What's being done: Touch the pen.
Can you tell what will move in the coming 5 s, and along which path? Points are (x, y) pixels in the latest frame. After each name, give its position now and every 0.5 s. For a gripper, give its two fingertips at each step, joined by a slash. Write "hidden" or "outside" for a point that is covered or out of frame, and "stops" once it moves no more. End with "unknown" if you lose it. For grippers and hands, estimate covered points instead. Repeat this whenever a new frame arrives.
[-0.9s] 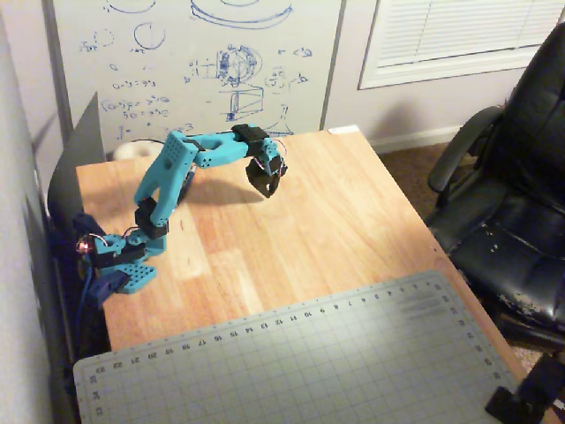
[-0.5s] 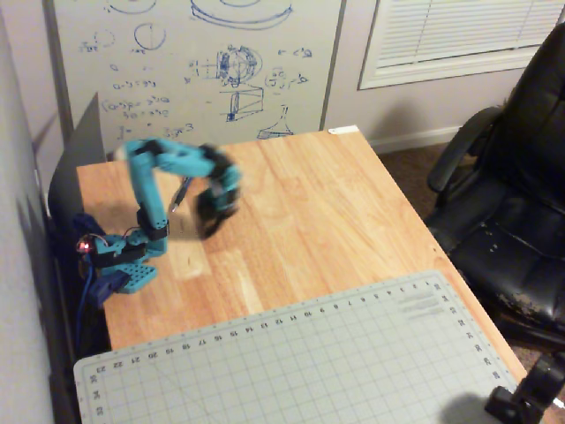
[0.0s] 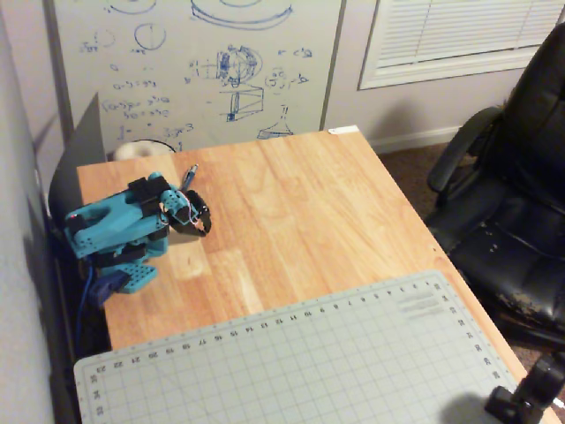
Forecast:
black robot gripper: (202, 235)/(207, 234) (201, 235)/(206, 234) (211, 219)/(216, 218) (222, 202)/(225, 201) (228, 186)/(232, 185) (217, 182)/(220, 180) (193, 192)/(196, 191) (181, 201)/(185, 199) (178, 201)/(183, 199) stops

